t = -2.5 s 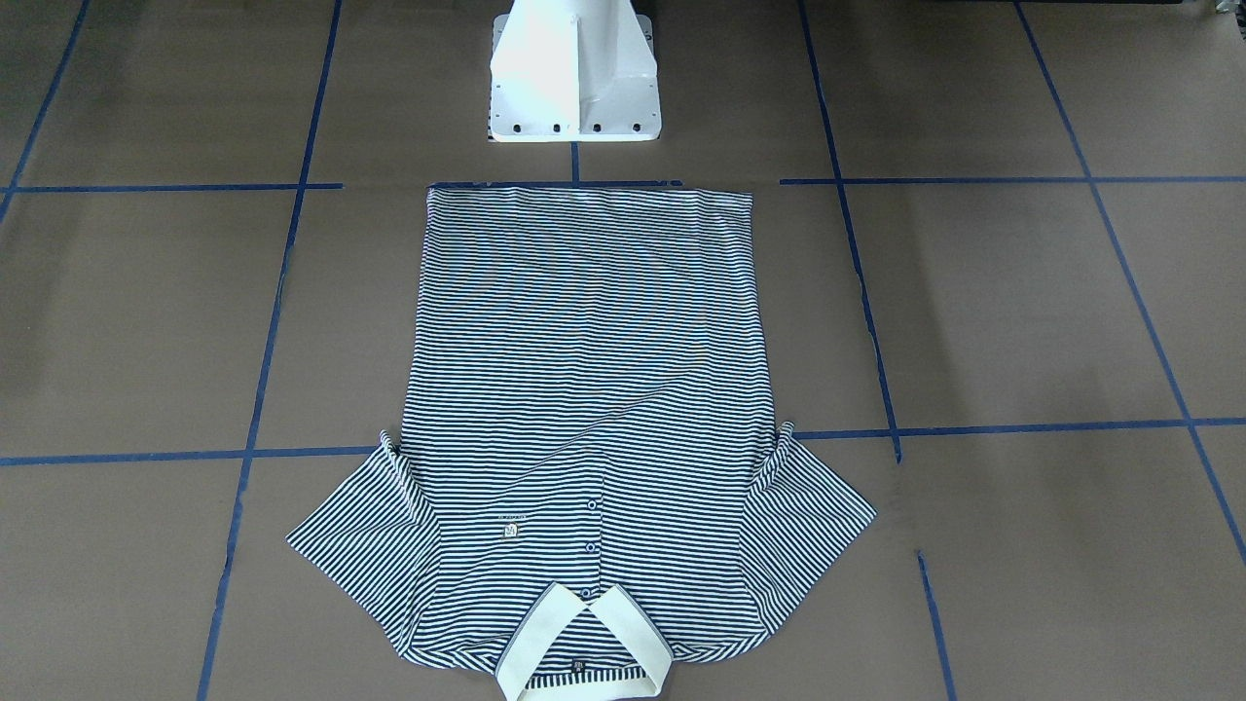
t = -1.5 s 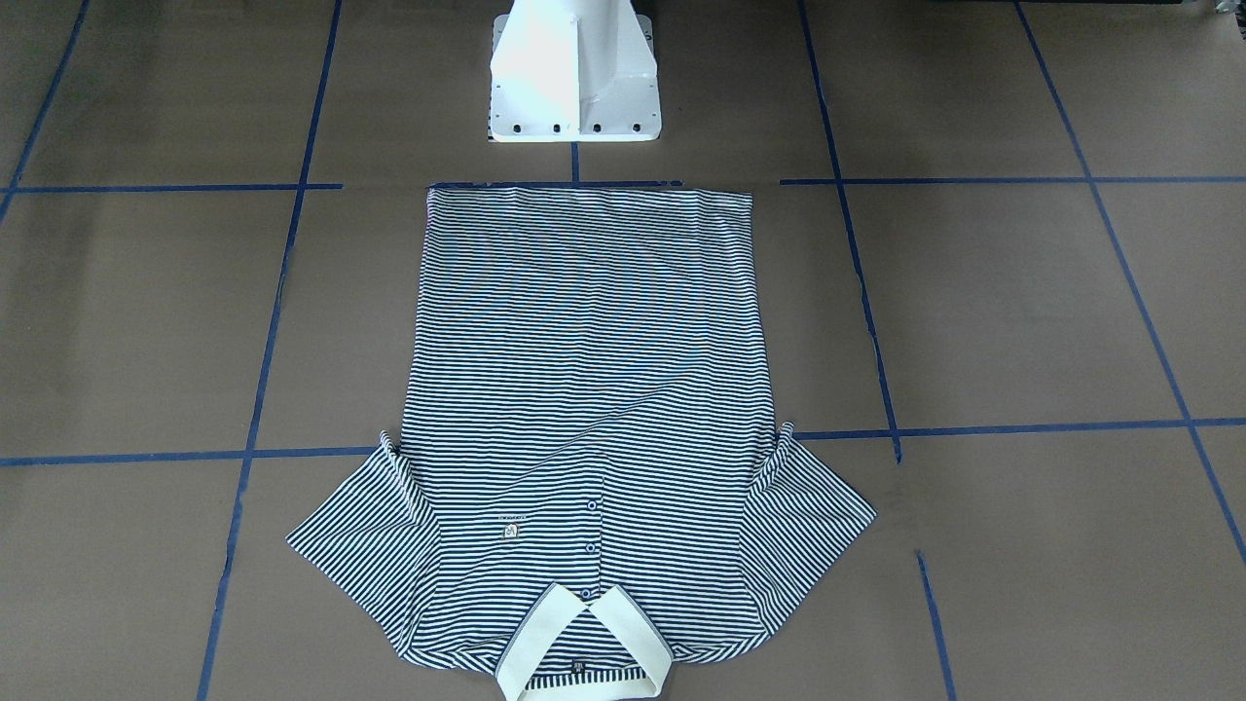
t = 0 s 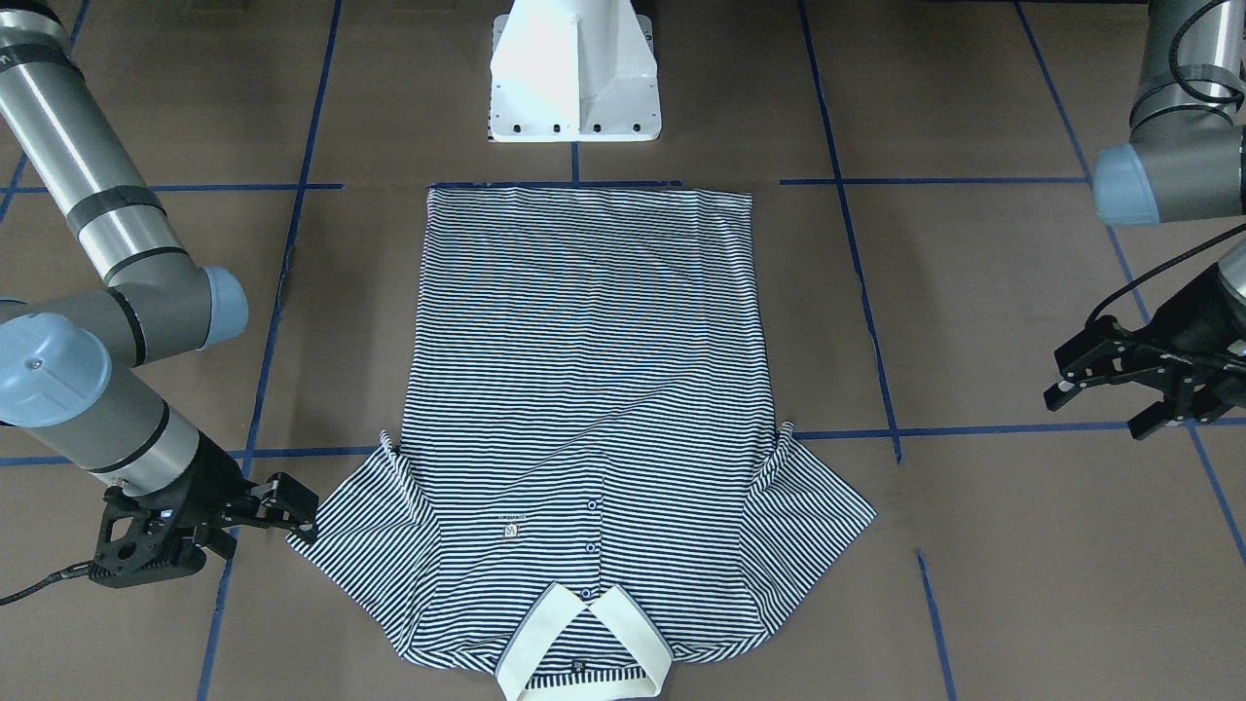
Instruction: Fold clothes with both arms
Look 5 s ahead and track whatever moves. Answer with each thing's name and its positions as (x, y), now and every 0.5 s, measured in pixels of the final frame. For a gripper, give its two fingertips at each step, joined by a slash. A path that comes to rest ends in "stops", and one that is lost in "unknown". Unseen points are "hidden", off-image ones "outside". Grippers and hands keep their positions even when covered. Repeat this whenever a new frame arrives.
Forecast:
robot's left gripper: (1133, 433)/(1053, 405) (1109, 434)/(1030, 405) (1107, 433)/(1028, 403) (1107, 433)/(1029, 404) (1107, 434)/(1028, 404) (1106, 434)/(1027, 404) (1107, 437)/(1029, 407) (1103, 439)/(1025, 408) (1059, 443)/(983, 414) (960, 462)/(885, 450) (924, 504)/(854, 513)
robot's right gripper: (313, 537)/(238, 551) (334, 537)/(263, 547) (331, 539)/(278, 546) (328, 544)/(294, 549) (324, 551)/(324, 551) (377, 535)/(377, 536) (487, 511)/(486, 511) (530, 545)/(522, 546) (558, 532)/(501, 538) (544, 451)/(460, 458) (458, 388)/(371, 406)

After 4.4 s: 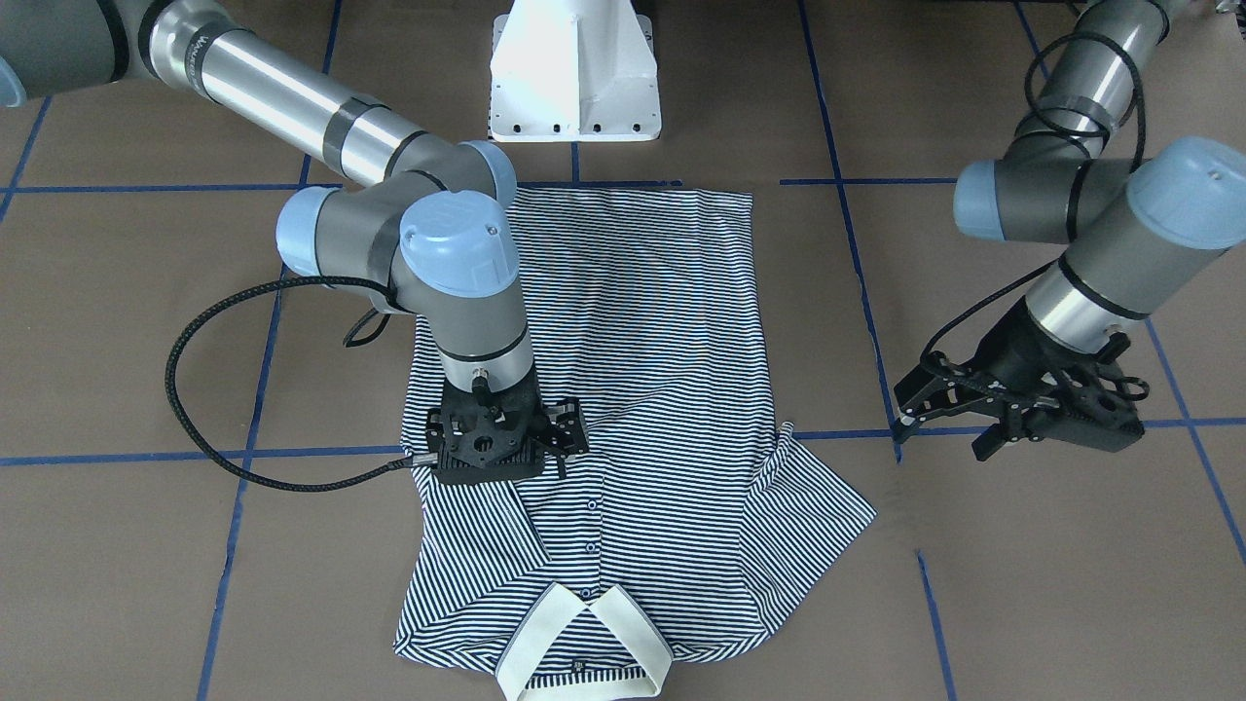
robot's left gripper: (975, 455)/(899, 438) (935, 497)/(864, 502) (899, 505)/(832, 518) (894, 518)/(830, 531) (888, 517)/(826, 528) (885, 519)/(829, 528) (871, 521)/(829, 527) (839, 520)/(837, 520) (776, 513)/(774, 514) (687, 524)/(686, 525) (678, 526)/(660, 533)
robot's right gripper: (558, 473)/(476, 480) (481, 404)/(394, 420) (430, 355)/(345, 376) (427, 347)/(341, 369) (428, 346)/(343, 368) (428, 347)/(342, 368) (426, 347)/(340, 369) (425, 348)/(339, 369) (424, 346)/(338, 367) (418, 344)/(334, 368) (413, 347)/(330, 371)

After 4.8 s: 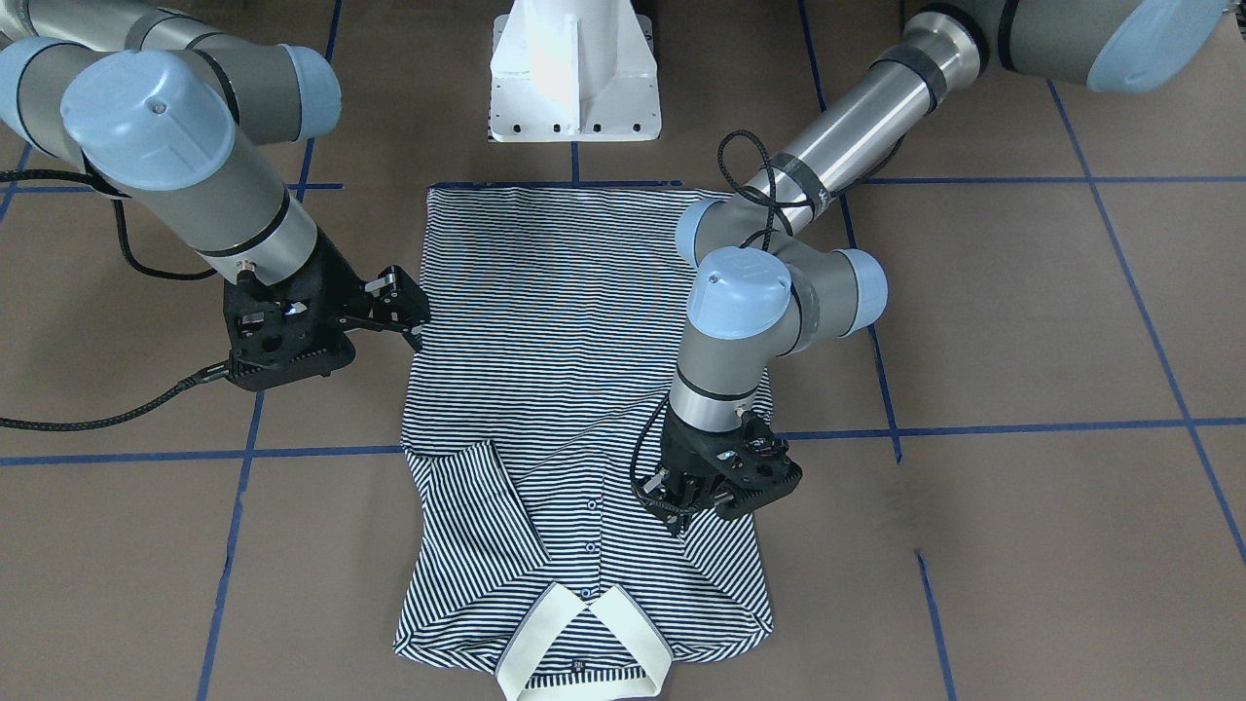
robot's left gripper: (677, 528)/(673, 530) (684, 510)/(628, 527) (721, 433)/(652, 446) (753, 376)/(683, 382) (759, 367)/(688, 372) (758, 364)/(687, 368) (758, 364)/(687, 368) (758, 364)/(688, 368) (758, 364)/(688, 368) (766, 316)/(702, 320) (761, 216)/(708, 232)
robot's right gripper: (416, 345)/(333, 369) (404, 352)/(322, 376) (407, 328)/(328, 338) (450, 245)/(384, 240) (468, 207)/(410, 198) (467, 209)/(410, 199) (466, 208)/(417, 199) (455, 204)/(432, 200) (448, 197)/(446, 197) stops

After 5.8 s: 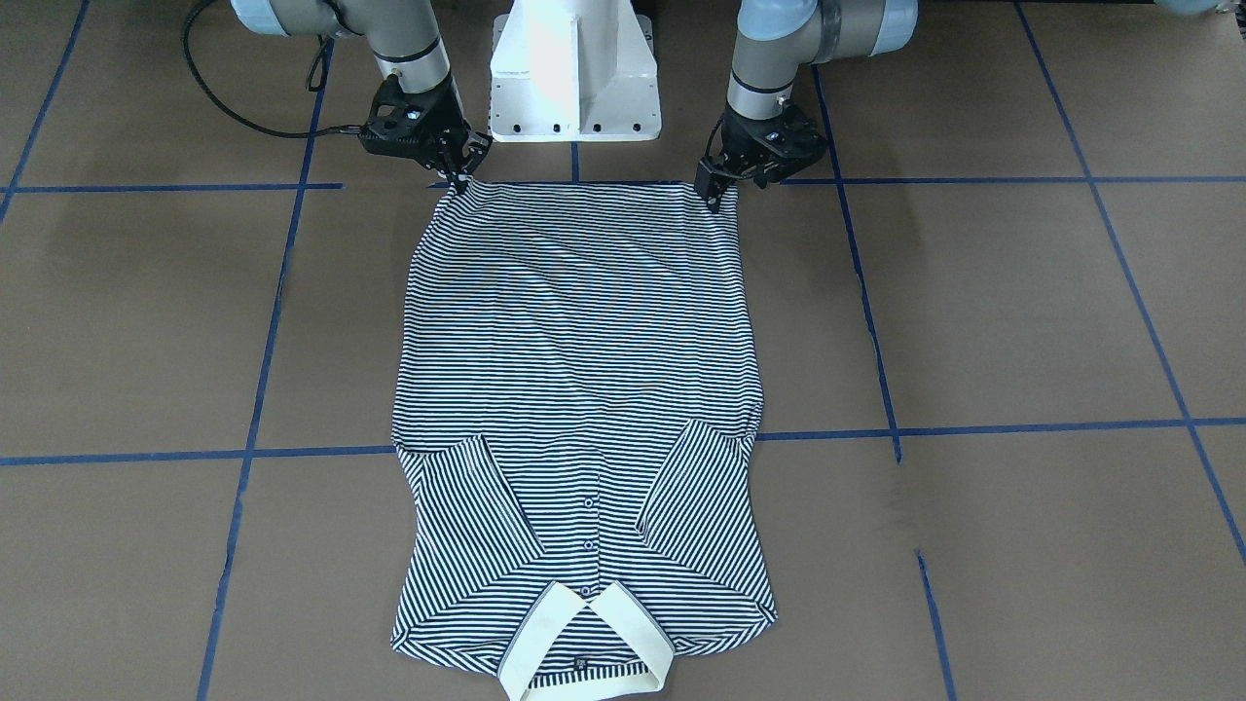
striped polo shirt: (580, 428) (580, 428) (580, 428) (580, 424) (579, 413) (578, 402) (580, 391) (582, 380) (585, 375) (590, 399) (590, 405)
robot's left gripper: (757, 189)/(712, 212) (755, 189)/(716, 210) (747, 187)/(711, 206) (735, 192)/(716, 202) (718, 194)/(717, 195) (708, 165)/(707, 166) (694, 65)/(692, 65) (694, 74)/(693, 74) (734, 182)/(733, 182) (762, 324)/(761, 325) (790, 427)/(789, 428)
robot's right gripper: (463, 191)/(461, 191) (462, 192)/(461, 192) (461, 193)/(459, 193) (460, 192)/(459, 191) (459, 191)/(458, 191) (445, 159)/(443, 159) (418, 91)/(416, 91) (417, 132)/(416, 132) (409, 283)/(407, 283) (420, 413)/(418, 413) (430, 489)/(428, 489)

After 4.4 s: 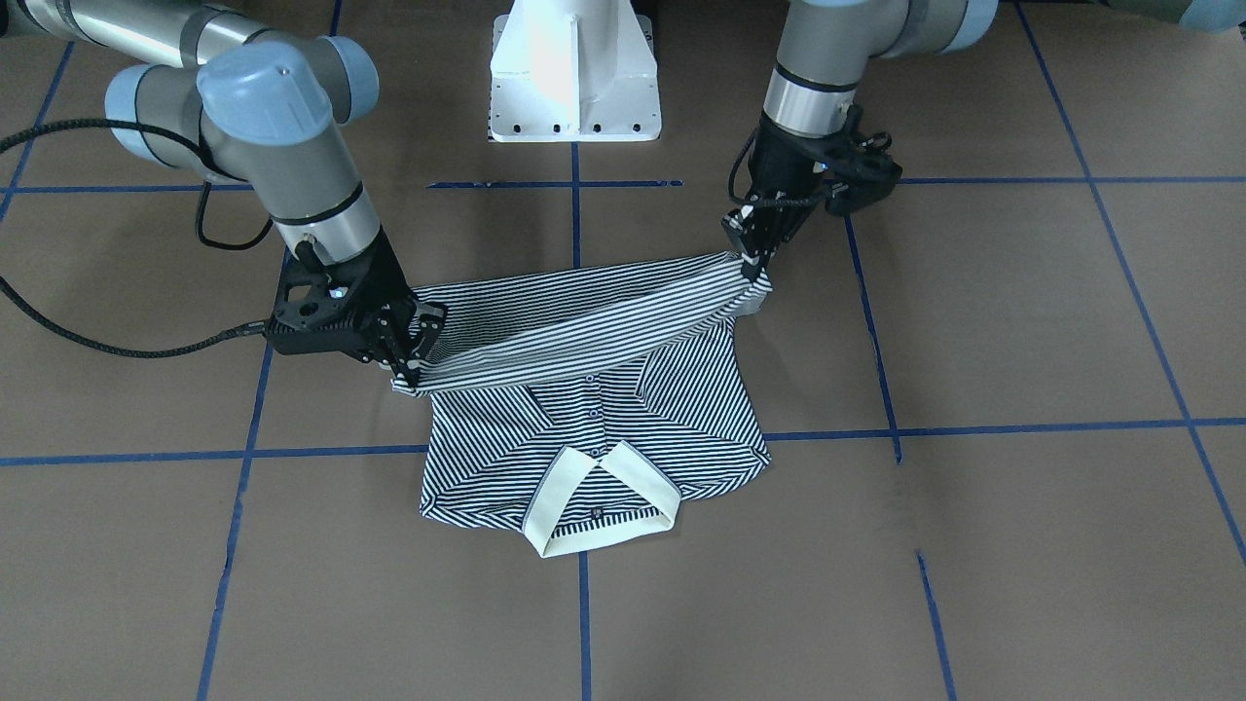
robot's left gripper: (752, 281)/(751, 282) (785, 412)/(784, 412) (800, 444)/(800, 444) (791, 447)/(791, 448) (791, 443)/(778, 451) (808, 424)/(760, 453) (796, 417)/(746, 446) stops
robot's right gripper: (414, 382)/(412, 383) (432, 474)/(431, 475) (415, 512)/(413, 512) (423, 516)/(421, 516) (435, 514)/(413, 515) (457, 493)/(388, 496) (439, 389)/(371, 390) (444, 332)/(380, 330) (445, 323)/(386, 321) (439, 325)/(394, 323) (433, 326)/(394, 325)

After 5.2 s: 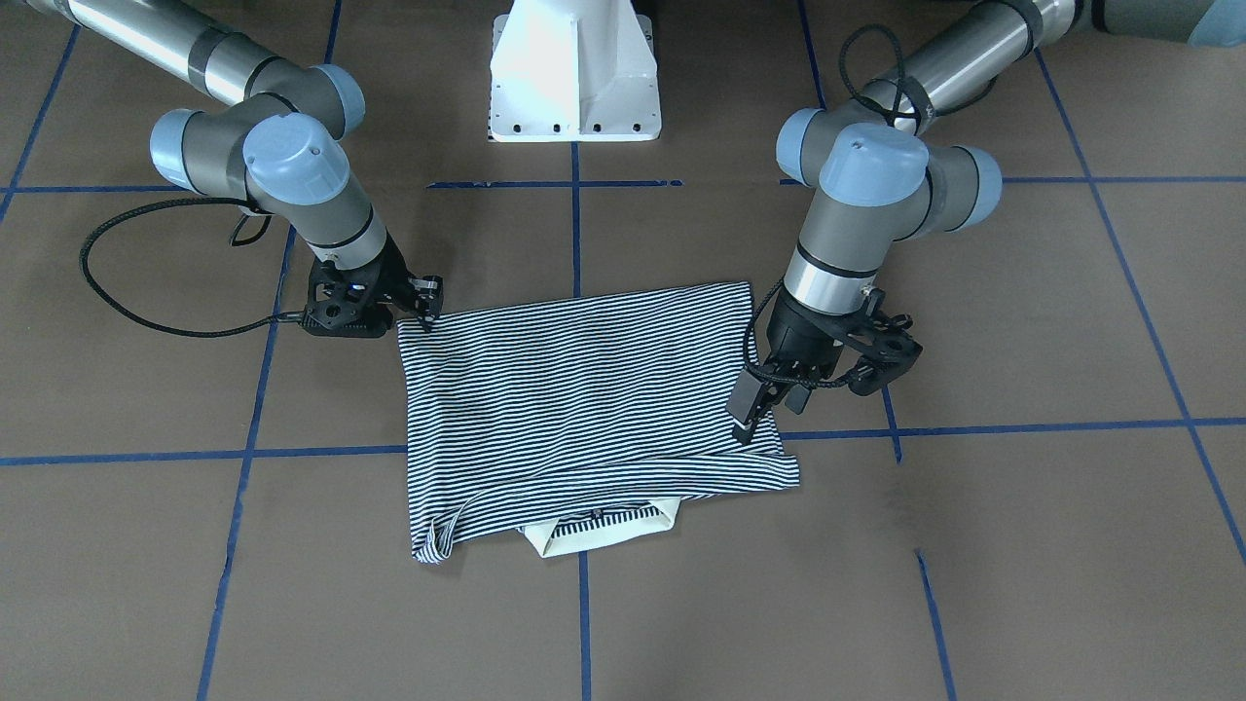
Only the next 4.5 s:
striped polo shirt: (588, 413) (580, 407) (573, 401) (510, 336) (484, 297) (473, 273) (473, 273) (477, 277) (484, 283) (490, 290)
robot's left gripper: (791, 413)/(741, 441) (791, 413)/(742, 440) (791, 413)/(740, 440) (786, 410)/(736, 436) (775, 399)/(724, 423) (710, 305)/(662, 325) (655, 215)/(619, 244) (668, 236)/(635, 267) (654, 250)/(644, 259) (658, 266)/(657, 267)
robot's right gripper: (430, 326)/(393, 325) (425, 327)/(396, 326) (408, 317)/(406, 317) (372, 212)/(371, 212) (391, 114)/(380, 114) (429, 142)/(376, 142) (453, 168)/(395, 172) stops

